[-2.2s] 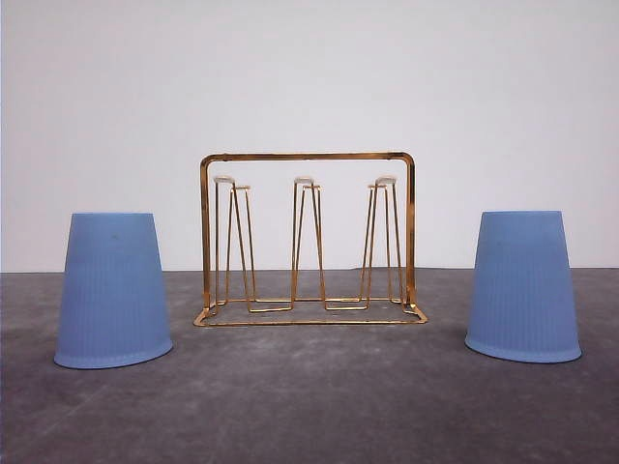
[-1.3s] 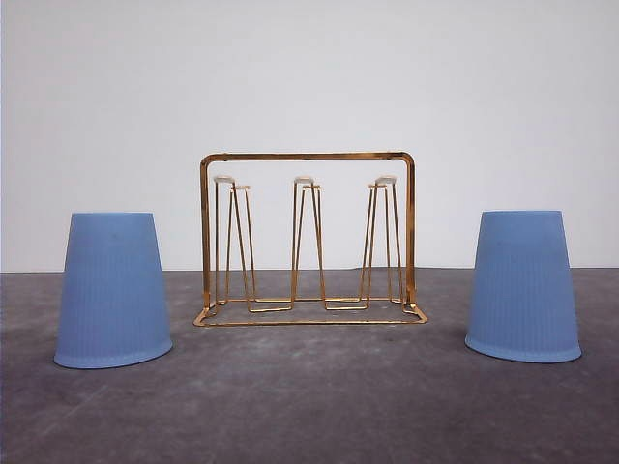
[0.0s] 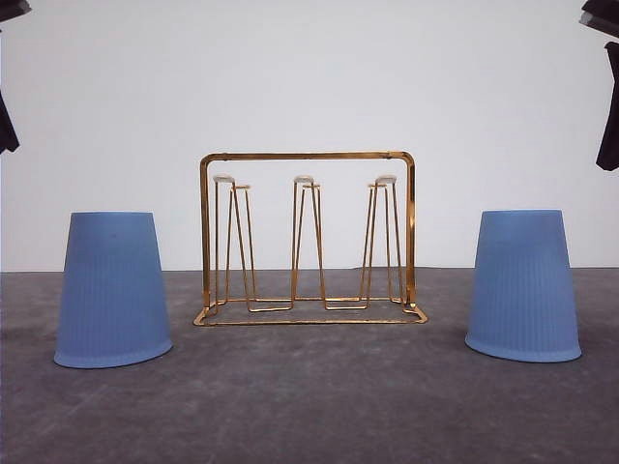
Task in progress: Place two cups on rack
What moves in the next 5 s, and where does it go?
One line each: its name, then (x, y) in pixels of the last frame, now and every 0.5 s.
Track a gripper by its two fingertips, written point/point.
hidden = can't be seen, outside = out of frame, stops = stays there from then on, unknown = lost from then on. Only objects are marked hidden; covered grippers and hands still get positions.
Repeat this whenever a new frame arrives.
blue ribbed cup: (113, 291) (113, 291) (113, 291) (139, 217) (173, 122) (206, 152) (219, 225) stops
blue ribbed cup: (523, 287) (523, 287) (523, 287) (523, 287) (523, 287) (523, 287) (523, 287) (523, 287) (524, 286) (488, 164) (433, 126)
left gripper: (15, 149)/(1, 153) (114, 123)/(31, 160) (175, 242)/(71, 250) (189, 186)/(99, 190) (213, 95)/(135, 103) (244, 127)/(174, 134) (261, 202)/(189, 208) (225, 150)/(148, 161) (138, 105)/(58, 115) (81, 155)/(0, 163) (80, 159)/(0, 166)
right gripper: (600, 166)/(613, 170) (554, 152)/(617, 176) (553, 151)/(617, 176) (553, 151)/(617, 176) (553, 151)/(617, 176) (553, 151)/(617, 176) (546, 145)/(617, 169) (509, 178)/(593, 195) (470, 244)/(559, 246) (445, 143)/(526, 146) (398, 105)/(470, 110)

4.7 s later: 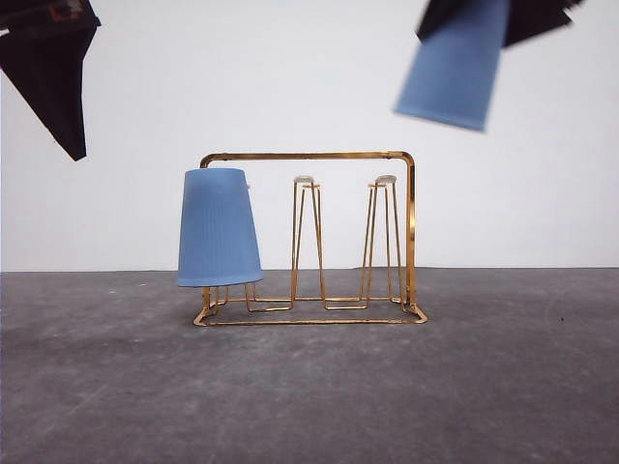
blue ribbed cup: (457, 60) (412, 184) (402, 227) stops
left gripper: (80, 159)/(0, 166) (80, 159)/(0, 166) (81, 158)/(0, 166) (67, 156)/(0, 165) (48, 155)/(0, 165) (37, 156)/(0, 166) outside outside outside outside outside
right gripper: (420, 38)/(496, 47) (378, 164)/(447, 164) (352, 203)/(431, 204) (408, 110)/(488, 120) (513, 88)/(570, 105) (579, 110)/(617, 130) outside outside outside (614, 97)/(617, 102) outside

